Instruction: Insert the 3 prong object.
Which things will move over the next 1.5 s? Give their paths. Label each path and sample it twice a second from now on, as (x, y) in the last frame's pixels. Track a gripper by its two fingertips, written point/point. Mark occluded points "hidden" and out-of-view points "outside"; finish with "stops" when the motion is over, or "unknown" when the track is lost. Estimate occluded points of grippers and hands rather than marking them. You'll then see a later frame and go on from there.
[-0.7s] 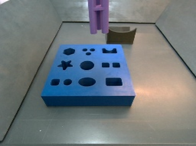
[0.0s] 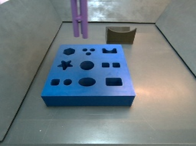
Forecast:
purple three-prong peg: (79, 13) (74, 16) (80, 23) (86, 26)
gripper: outside outside (82, 15)/(74, 11) (89, 19)/(83, 15)

